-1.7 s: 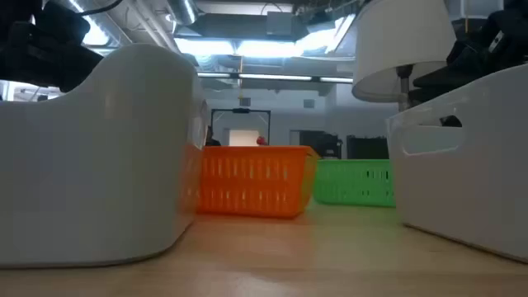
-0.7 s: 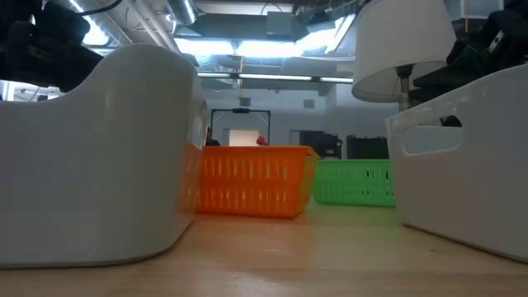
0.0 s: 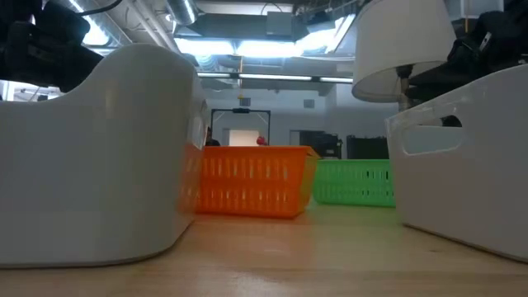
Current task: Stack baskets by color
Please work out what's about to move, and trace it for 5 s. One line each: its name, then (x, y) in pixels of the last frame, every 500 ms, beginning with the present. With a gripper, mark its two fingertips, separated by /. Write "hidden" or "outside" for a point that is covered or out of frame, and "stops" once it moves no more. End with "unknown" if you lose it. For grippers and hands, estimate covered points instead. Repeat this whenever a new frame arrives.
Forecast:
robot's left gripper: (136, 75)/(133, 73) (136, 75)/(133, 73) (136, 74)/(133, 73) (133, 53)/(130, 50) (137, 32)/(134, 29) (140, 17)/(138, 14) (173, 9)/(172, 6) (265, 25)/(266, 23) (287, 99)/(287, 96) (257, 124)/(253, 120) (248, 165)/(243, 164)
robot's right gripper: (407, 84)/(404, 93) (415, 91)/(411, 100) (417, 91)/(412, 99) (415, 60)/(409, 69) (417, 41)/(410, 49) (416, 40)/(410, 49) (406, 52)/(402, 60) (404, 63)/(401, 70) (404, 79)/(401, 86) (406, 97)/(403, 103) (406, 98)/(403, 104)

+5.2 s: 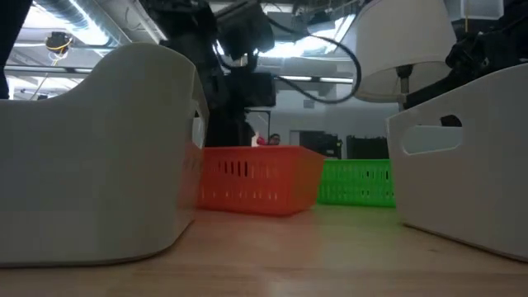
orange plastic basket: (257, 180) (257, 181) (257, 181) (257, 181) (257, 181) (257, 181) (257, 181) (245, 107) (207, 78) (179, 101) (173, 124)
robot's left gripper: (245, 186)/(241, 186) (255, 149)/(250, 148) (268, 125)/(266, 126) (267, 127)/(266, 127) (264, 130)/(263, 130) (264, 143)/(261, 141) (252, 187)/(247, 188) (236, 98)/(236, 98) (203, 72)/(203, 72) (177, 95)/(177, 95) (171, 134)/(171, 134)
robot's right gripper: (406, 100)/(403, 106) (406, 103)/(403, 109) (406, 106)/(403, 112) (406, 106)/(403, 112) (405, 98)/(402, 104) (411, 21)/(405, 30) (404, 53)/(398, 61) (403, 63)/(397, 70) (402, 66)/(396, 73) (398, 71)/(394, 77) (398, 70)/(394, 77)

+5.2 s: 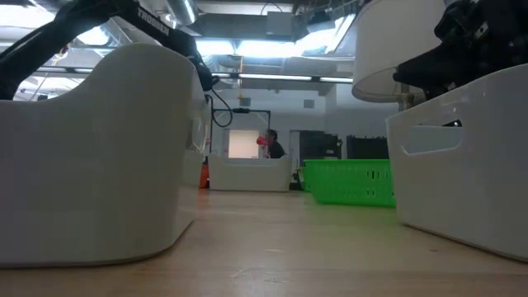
orange plastic basket: (171, 133) (184, 144) (184, 153) (184, 158) (183, 163) (182, 167) (182, 172) stops
robot's left gripper: (175, 134)/(175, 134) (182, 137)/(182, 137) (181, 142)/(181, 142) (182, 145)/(182, 145) (181, 146)/(180, 146) (185, 117)/(184, 119) (220, 93)/(222, 90) (166, 75)/(163, 69) (157, 108)/(152, 104) (163, 114)/(159, 111) (167, 116)/(164, 113)
robot's right gripper: (398, 70)/(394, 77) (398, 70)/(394, 77) (398, 70)/(394, 77) (398, 70)/(394, 77) (398, 70)/(394, 77) (398, 70)/(394, 77) (399, 76)/(395, 82) (381, 37)/(378, 46) (365, 123)/(366, 124) (355, 167)/(355, 167) (351, 162)/(350, 163)

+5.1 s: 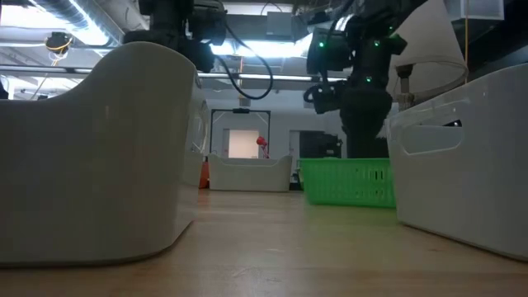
green plastic basket: (353, 181) (339, 151) (325, 121) (315, 102) (320, 125) (325, 148) (328, 159) (330, 169) (332, 177) stops
robot's left gripper: (169, 116)/(166, 113) (175, 116)/(172, 113) (168, 120)/(165, 118) (159, 129)/(156, 126) (175, 116)/(172, 114) (175, 116)/(171, 114) (175, 116)/(171, 114) (176, 119)/(173, 117) stops
robot's right gripper: (354, 167)/(353, 167) (353, 184)/(353, 184) (317, 97)/(317, 97) (303, 103)/(303, 103) (318, 129)/(318, 129) (317, 146)/(317, 146) (319, 153)/(319, 153) (325, 142)/(326, 143) (306, 94)/(306, 98) (299, 45)/(297, 54) (368, 22)/(364, 31)

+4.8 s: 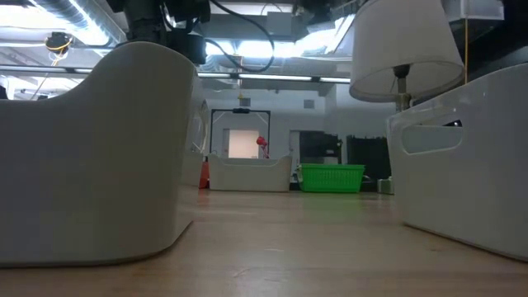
orange plastic basket: hidden hidden hidden hidden hidden hidden (346, 181) (314, 181) (274, 180) (233, 178) (233, 178)
robot's left gripper: (177, 120)/(175, 119) (178, 120)/(175, 118) (179, 119)/(176, 118) (179, 119)/(176, 118) (179, 119)/(176, 118) (179, 119)/(176, 118) (179, 119)/(176, 118) (179, 119)/(177, 118) (187, 116)/(185, 115) (202, 111)/(200, 109) (240, 87)/(240, 85)
robot's right gripper: outside/(320, 6) (394, 43)/(391, 53) (403, 84)/(402, 94) (443, 115)/(446, 122) (510, 158)/(518, 160) (436, 201)/(441, 199) (268, 108)/(272, 113) (318, 163)/(324, 166) (217, 118)/(221, 122) (340, 88)/(341, 89) (399, 83)/(402, 89)

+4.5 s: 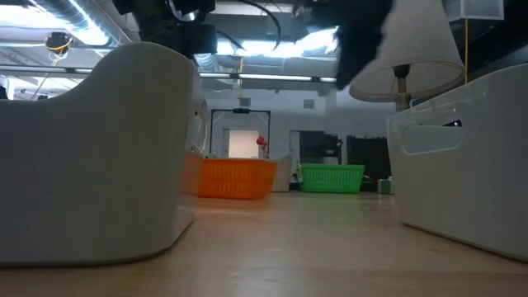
orange plastic basket: (233, 178) (233, 178) (233, 178) (233, 178) (233, 178) (233, 178) (233, 128) (215, 74) hidden hidden hidden
robot's left gripper: (202, 111)/(200, 109) (240, 87)/(240, 85) (264, 135)/(264, 135) (263, 134)/(262, 134) (252, 153)/(248, 156) (251, 180)/(247, 183) (245, 154)/(245, 154) (233, 55)/(233, 55) (191, 75)/(191, 75) (179, 123)/(179, 123) (185, 146)/(185, 146)
robot's right gripper: (340, 88)/(341, 89) (399, 83)/(402, 89) (385, 54)/(386, 62) (390, 60)/(390, 67) (388, 68)/(388, 75) (388, 71)/(388, 78) (391, 75)/(391, 81) stops

